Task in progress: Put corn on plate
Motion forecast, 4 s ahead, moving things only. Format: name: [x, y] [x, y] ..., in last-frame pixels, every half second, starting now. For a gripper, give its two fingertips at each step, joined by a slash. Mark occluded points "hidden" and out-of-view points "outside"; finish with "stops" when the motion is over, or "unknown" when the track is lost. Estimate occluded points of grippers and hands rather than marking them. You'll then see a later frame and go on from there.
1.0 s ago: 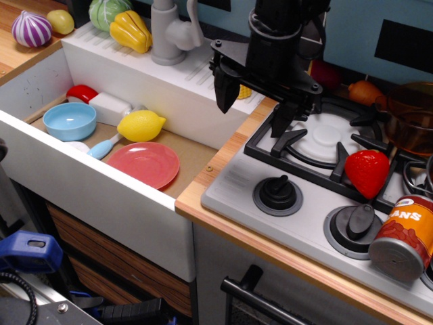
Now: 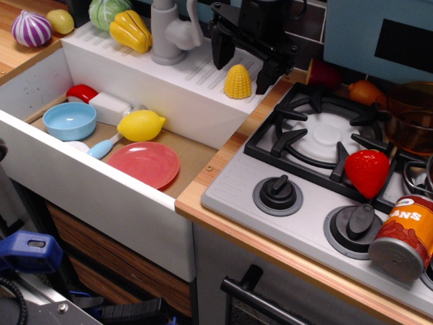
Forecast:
yellow toy corn: [237, 83] [237, 83] [237, 83] [236, 82] [230, 78] [188, 81] [147, 118] [135, 149] [145, 156]
black robot gripper: [219, 69]/[259, 95] [207, 55]/[240, 79] [219, 56]/[248, 79] [220, 72]/[245, 93] [225, 73]/[244, 88] [184, 77]/[205, 93] [145, 115]/[166, 129] [133, 142]/[153, 156] [142, 150]/[162, 164]

